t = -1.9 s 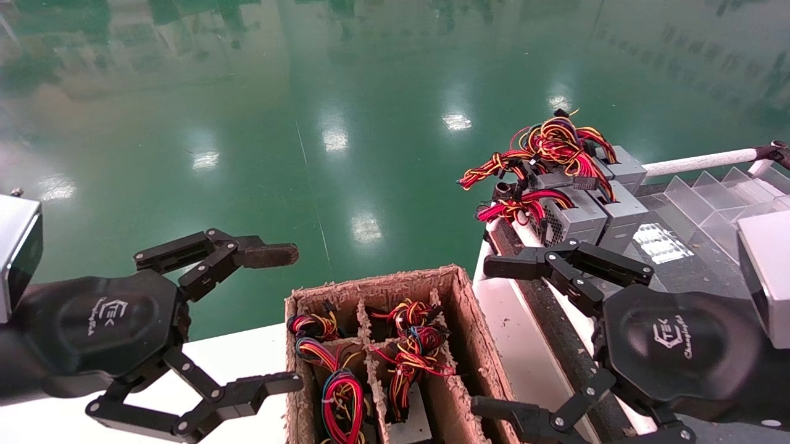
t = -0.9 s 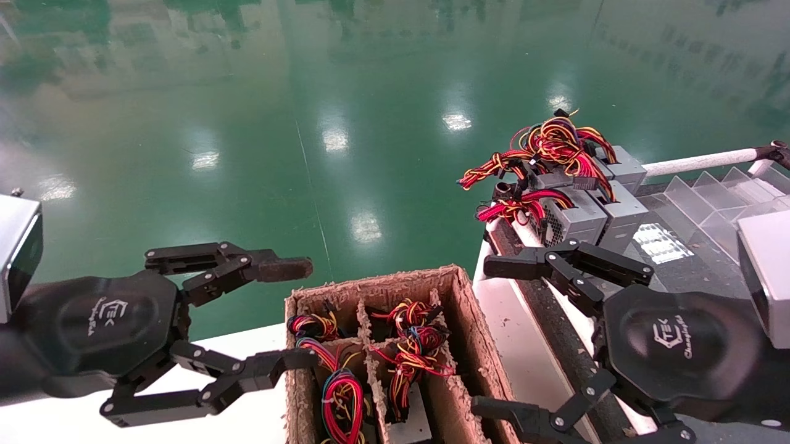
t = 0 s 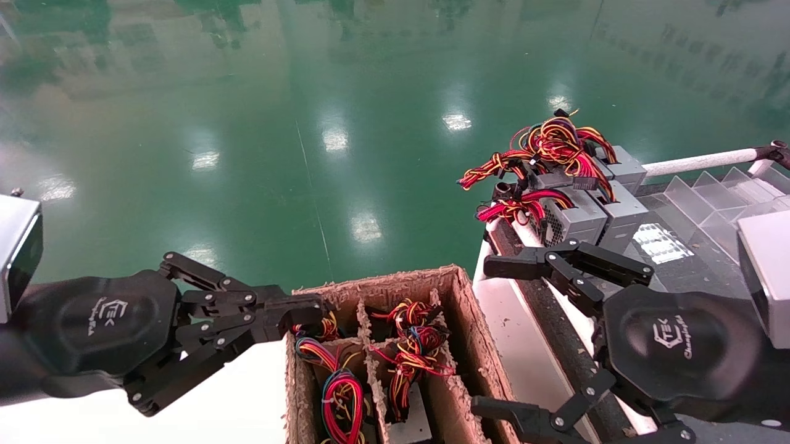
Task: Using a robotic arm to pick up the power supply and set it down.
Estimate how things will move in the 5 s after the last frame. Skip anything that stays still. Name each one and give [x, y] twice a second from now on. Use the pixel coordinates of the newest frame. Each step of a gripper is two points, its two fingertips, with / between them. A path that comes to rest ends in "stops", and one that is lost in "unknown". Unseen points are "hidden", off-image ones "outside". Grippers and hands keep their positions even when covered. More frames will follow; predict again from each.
grey power supply with coloured cables: [347, 422] [347, 422] [347, 422] [347, 422] [347, 422] [347, 422] [347, 422] [347, 423] [348, 425] [355, 420] [363, 406]
robot's left gripper: [323, 316]/[323, 300] [324, 313]/[323, 302] [321, 331]/[320, 286] [310, 361]/[310, 265] [298, 380]/[300, 253] stops
robot's right gripper: [476, 403]/[483, 292] [476, 403]/[483, 292] [477, 403]/[484, 292] [460, 403]/[471, 310] [391, 434]/[407, 355] outside/[370, 386] outside/[357, 390] [330, 442]/[348, 390] [337, 425]/[345, 401] [342, 388]/[345, 381] [355, 337]/[357, 331]

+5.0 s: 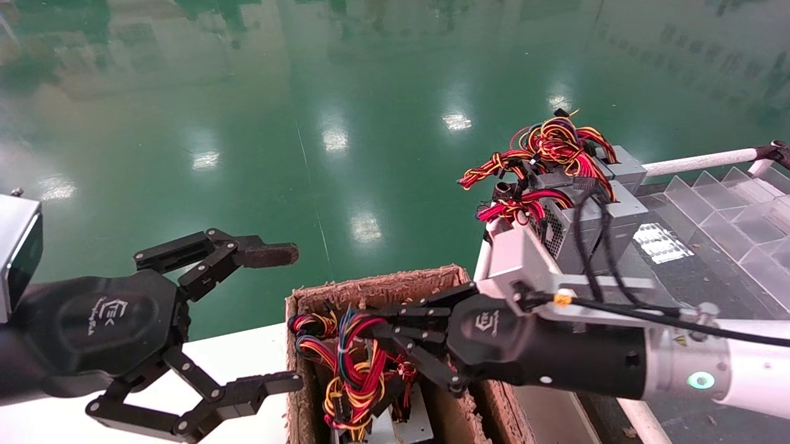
grey power supply with coloured cables: [363, 406] [383, 365] [471, 262] [576, 219] [661, 231] [669, 223] [646, 206] stops
robot's right gripper: [355, 337]/[357, 331] [392, 250]/[395, 244] [509, 111]/[512, 107] [642, 69]/[646, 65] [713, 113]/[716, 110] [714, 111]/[718, 109] [675, 103]/[678, 100] [666, 108]/[672, 105] [668, 118]/[685, 108] [675, 99]/[713, 79] [660, 88]/[707, 57]

